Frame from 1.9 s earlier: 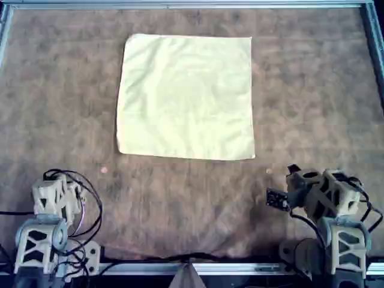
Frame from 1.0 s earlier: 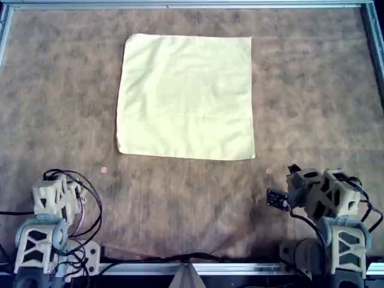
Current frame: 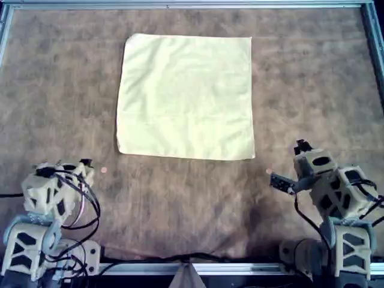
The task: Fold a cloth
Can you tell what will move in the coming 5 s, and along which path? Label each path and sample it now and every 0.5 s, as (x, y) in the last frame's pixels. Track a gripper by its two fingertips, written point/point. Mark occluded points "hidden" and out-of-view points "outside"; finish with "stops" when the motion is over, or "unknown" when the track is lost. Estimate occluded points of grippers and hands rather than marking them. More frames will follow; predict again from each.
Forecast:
pale yellow cloth: (187, 98) (187, 98) (187, 98) (187, 98) (187, 98) (187, 98) (187, 98) (187, 98) (187, 98) (186, 101) (184, 108)
left gripper: (88, 160)/(89, 165) (97, 154)/(100, 163) (109, 147)/(113, 156) (122, 144)/(122, 154) (125, 144)/(124, 154) (126, 143)/(124, 153) (130, 140)/(127, 151) (131, 142)/(129, 148) (130, 144)/(130, 148) (127, 146)/(126, 149) (121, 151)/(120, 154)
right gripper: (300, 141)/(296, 149) (272, 140)/(271, 151) (253, 147)/(254, 159) (249, 148)/(252, 160) (248, 147)/(251, 159) (246, 146)/(250, 158) (246, 145)/(250, 158) (246, 142)/(249, 152) (247, 141)/(248, 147) (248, 147)/(249, 150) (251, 154)/(252, 157)

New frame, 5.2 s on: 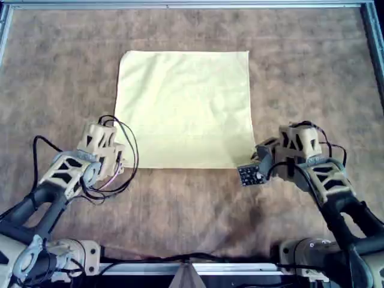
pale yellow cloth: (184, 111) (183, 102) (182, 90) (182, 85) (183, 83) stops
left gripper: (118, 154)/(118, 157) (119, 133)/(119, 136) (119, 96)/(119, 99) (119, 80)/(119, 83) (120, 75)/(120, 78) (121, 70)/(121, 73) (119, 65)/(118, 73) (116, 61)/(116, 72) (117, 66)/(117, 78) (103, 63)/(104, 77) (85, 57)/(88, 74)
right gripper: (253, 157)/(254, 160) (250, 129)/(251, 132) (247, 90)/(247, 93) (247, 69)/(248, 72) (248, 63)/(248, 66) (248, 58)/(248, 61) (251, 55)/(249, 62) (253, 52)/(250, 62) (253, 52)/(250, 62) (260, 54)/(257, 65) (269, 56)/(266, 69)

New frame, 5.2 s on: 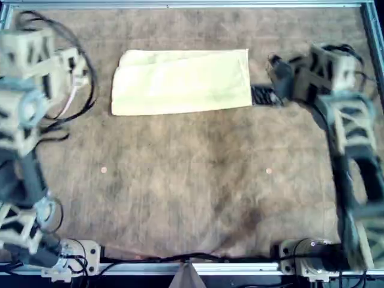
left gripper: (78, 55)/(82, 73) (50, 85)/(64, 109) (66, 133)/(76, 151) (79, 148)/(86, 160) (87, 147)/(92, 159) (97, 135)/(101, 148) (110, 117)/(112, 129) (116, 104)/(117, 116) (118, 101)/(118, 112) (118, 101)/(118, 110) (118, 102)/(118, 108)
right gripper: (272, 57)/(270, 71) (293, 108)/(288, 122) (287, 138)/(283, 149) (280, 143)/(276, 152) (276, 135)/(273, 144) (266, 125)/(264, 136) (254, 115)/(254, 127) (248, 103)/(248, 116) (245, 97)/(246, 108) (245, 97)/(246, 105) (244, 97)/(245, 102)

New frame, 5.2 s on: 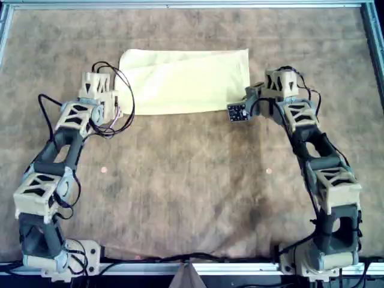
pale yellow cloth: (182, 81) (183, 89) (184, 97) (184, 105) (188, 121) (191, 133) stops
left gripper: (118, 103)/(118, 107) (116, 109)/(116, 113) (114, 115)/(114, 119) (112, 122)/(112, 125) (114, 139)/(114, 144) (111, 148)/(112, 158) (100, 141)/(103, 155) (86, 142)/(92, 153) (89, 153)/(94, 162) (93, 162)/(97, 169) (94, 168)/(97, 173)
right gripper: (244, 97)/(245, 101) (248, 104)/(249, 107) (251, 110)/(252, 114) (254, 116)/(256, 120) (258, 136)/(260, 140) (259, 148)/(260, 153) (258, 140)/(259, 151) (268, 154)/(267, 166) (270, 162)/(268, 172) (266, 164)/(266, 175) (260, 159)/(262, 171)

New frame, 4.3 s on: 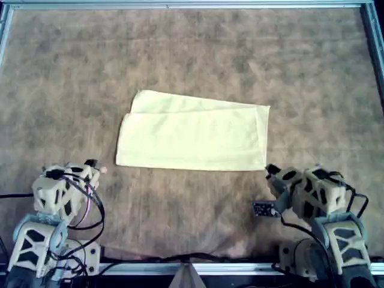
pale yellow cloth: (192, 134) (192, 134) (192, 134) (192, 134) (189, 134) (181, 132) (174, 130) (164, 128) (158, 130) stops
left gripper: (92, 160)/(97, 168) (94, 166)/(97, 171) (95, 170)/(97, 174) stops
right gripper: (268, 166)/(267, 176) (262, 161)/(263, 173) (257, 157)/(260, 169) (257, 157)/(259, 165) (248, 150)/(250, 156) (227, 132)/(228, 137) (206, 114)/(206, 118) (157, 122)/(158, 125) (133, 142)/(135, 145) (132, 153)/(137, 159) (137, 140)/(145, 148)

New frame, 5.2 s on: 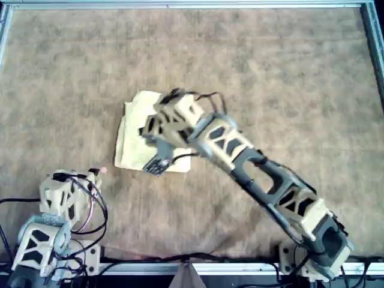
left gripper: (95, 170)/(97, 174) (95, 170)/(97, 174) (92, 169)/(94, 174) (82, 169)/(83, 173) (79, 175)/(80, 179) (79, 176)/(80, 180) (81, 191)/(82, 195) stops
right gripper: (140, 130)/(148, 140) (193, 114)/(201, 124) (261, 105)/(265, 115) (285, 140)/(286, 145) (280, 151)/(277, 155) (309, 140)/(306, 143) (302, 159)/(300, 163) (297, 169)/(296, 173) (295, 173)/(295, 177) stops

